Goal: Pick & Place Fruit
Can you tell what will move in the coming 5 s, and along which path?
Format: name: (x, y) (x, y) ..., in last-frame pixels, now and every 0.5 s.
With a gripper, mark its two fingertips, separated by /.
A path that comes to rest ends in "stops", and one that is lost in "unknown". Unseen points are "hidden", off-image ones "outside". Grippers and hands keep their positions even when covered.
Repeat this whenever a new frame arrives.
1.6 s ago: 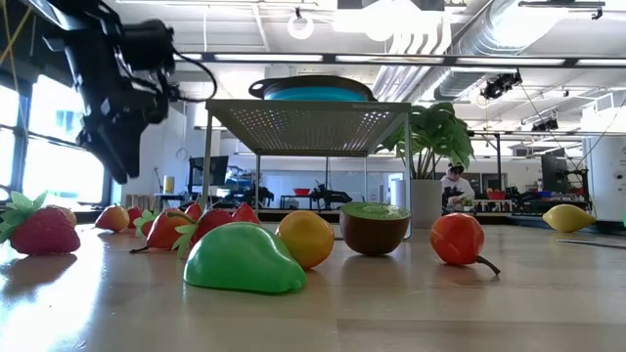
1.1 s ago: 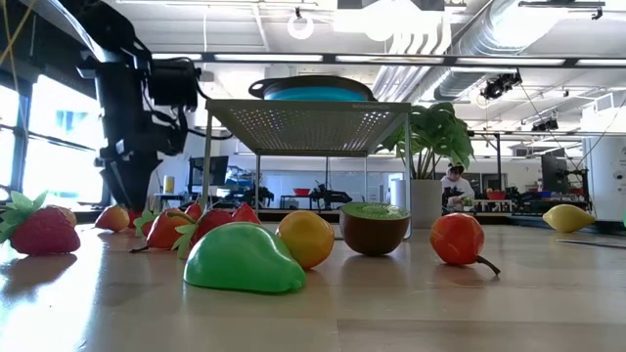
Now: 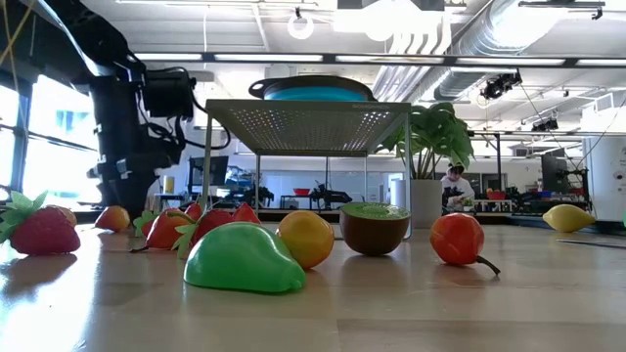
red toy strawberry: hidden hidden hidden hidden (151, 146) (176, 38) (193, 13) (231, 27) (269, 40) hidden hidden
robot's left gripper: (132, 214)/(141, 215) (150, 211)/(159, 210) (148, 212)/(156, 211) (135, 206)/(141, 205) (150, 145)/(156, 139) (179, 24)/(183, 11) (197, 8)/outside (233, 15)/(236, 1) (270, 33)/(274, 21) (281, 78)/(288, 71) (283, 83)/(294, 72)

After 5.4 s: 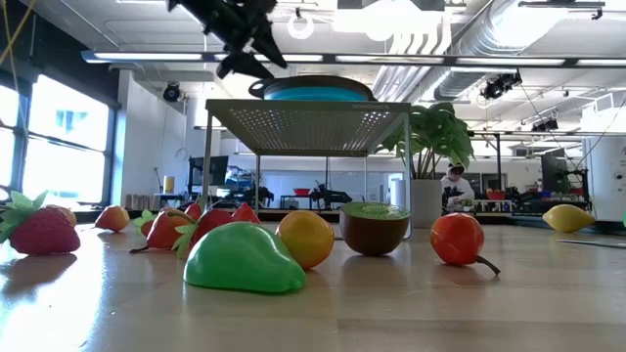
robot's left gripper: (275, 70)/(286, 57) (222, 43)/(223, 40) (175, 29)/(175, 29) (123, 66)/(123, 66) (99, 80)/(99, 80) (99, 80)/(99, 80) (96, 88)/(96, 71) (90, 91)/(92, 59) (92, 108)/(99, 86) (92, 144)/(104, 122) (97, 158)/(115, 141)

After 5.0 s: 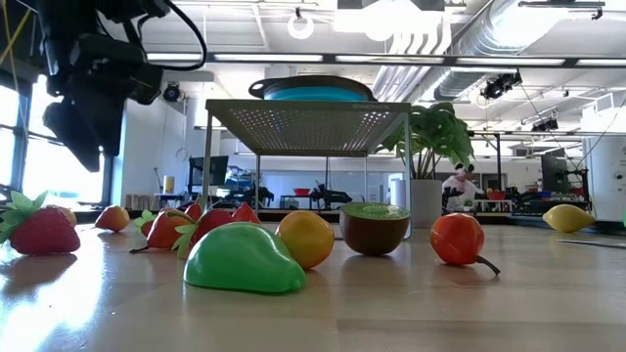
robot's left gripper: (97, 158)/(115, 141) (112, 162)/(132, 146) (113, 167)/(134, 157) (104, 181)/(123, 173) (109, 180)/(128, 171) (109, 180)/(128, 171) (116, 181)/(135, 171) (104, 199)/(122, 192) (113, 201)/(134, 192) (101, 216)/(122, 213) (114, 215)/(129, 211)

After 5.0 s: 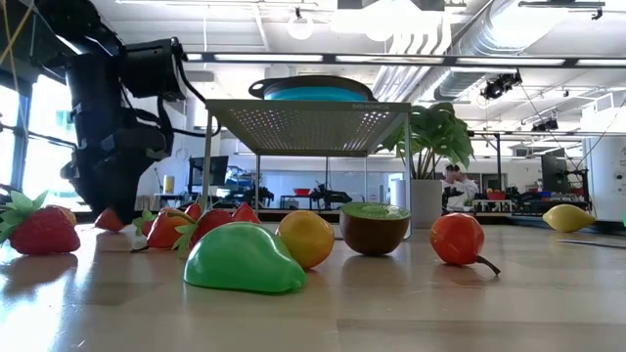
red-orange toy pear with stem: (111, 219) (111, 211) (110, 204) (134, 160) (194, 61) hidden (277, 34) (294, 58) hidden hidden hidden
robot's left gripper: (114, 215)/(129, 211) (115, 215)/(126, 212) (103, 215)/(112, 213) (136, 160)/(143, 152) (196, 39)/(199, 21) outside (281, 30)/(287, 17) (294, 76)/(301, 67) (286, 82)/(295, 74) (282, 78)/(295, 65) (239, 50)/(247, 41)
robot's right gripper: outside outside outside outside outside outside outside outside outside/(374, 2) stops

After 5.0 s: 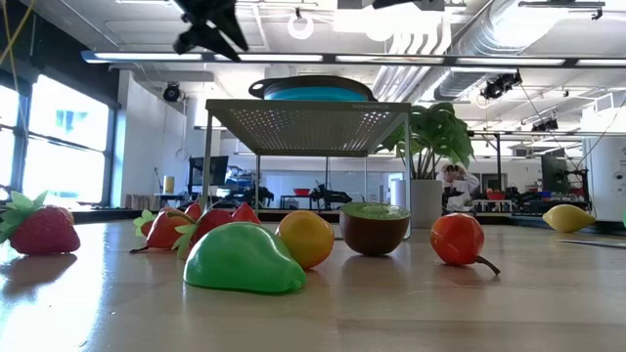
robot's left gripper: (239, 50)/(247, 41) (199, 61)/(206, 54) (165, 121)/(174, 117) (151, 157)/(162, 154) (158, 160)/(167, 156) (156, 178)/(165, 173) (160, 193)/(184, 181) (158, 199)/(188, 185) (159, 199)/(189, 185) (174, 193)/(191, 179) (170, 195)/(172, 187)

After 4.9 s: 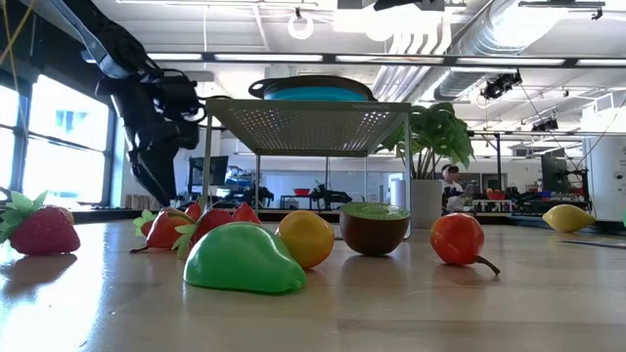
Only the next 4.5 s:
small red toy fruit: (169, 216) (169, 216) (169, 216) (169, 216) (169, 216) (169, 216) (169, 216) (169, 216) hidden (179, 159)
robot's left gripper: (169, 195)/(174, 185) (173, 193)/(171, 195) (166, 212)/(162, 213) (178, 211)/(175, 212) (177, 211)/(175, 212) (171, 212)/(170, 212) (172, 212)/(172, 212) (172, 213)/(172, 212) (164, 211)/(165, 209) (180, 156)/(183, 152)

